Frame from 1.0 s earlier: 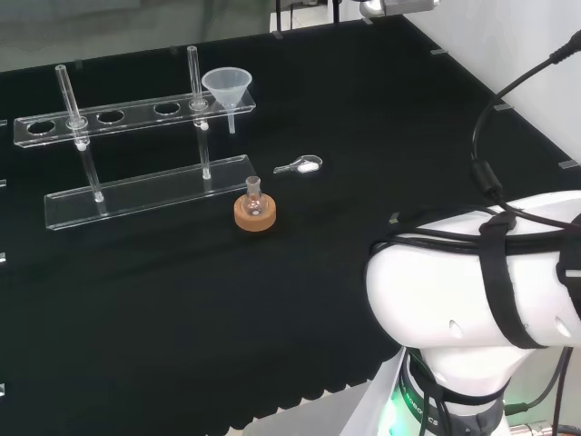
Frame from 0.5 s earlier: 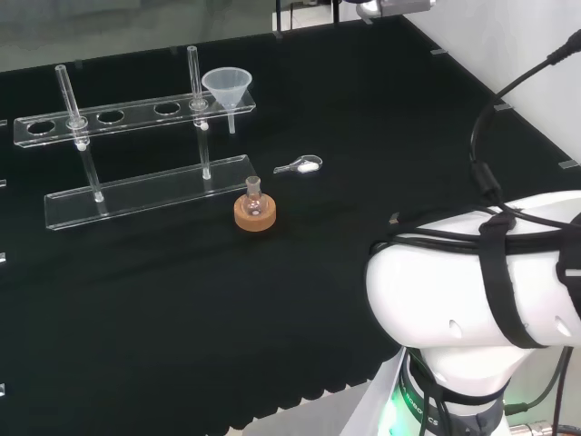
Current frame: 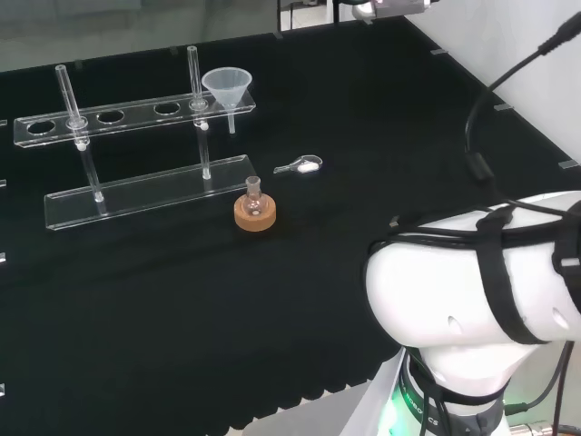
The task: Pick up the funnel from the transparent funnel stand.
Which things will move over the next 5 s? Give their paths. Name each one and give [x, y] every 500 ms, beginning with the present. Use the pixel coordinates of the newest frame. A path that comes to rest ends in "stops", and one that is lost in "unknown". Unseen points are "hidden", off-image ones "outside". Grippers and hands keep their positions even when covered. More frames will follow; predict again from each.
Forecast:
robot's hand: outside outside outside [259, 3] [229, 33] [216, 49] [210, 64] [211, 74] [212, 79] [212, 82] [218, 85]

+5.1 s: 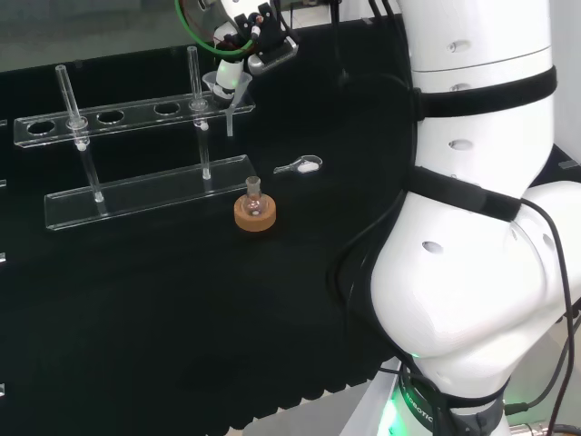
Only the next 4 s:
translucent plastic funnel: [228, 94] [228, 94] [228, 94] [228, 94] [228, 95] [229, 91] [229, 82] [230, 64] [237, 54]
robot's hand: [219, 83] [230, 80] [222, 78] [207, 68] [211, 82] [224, 89] [218, 75] [221, 57] [234, 50]

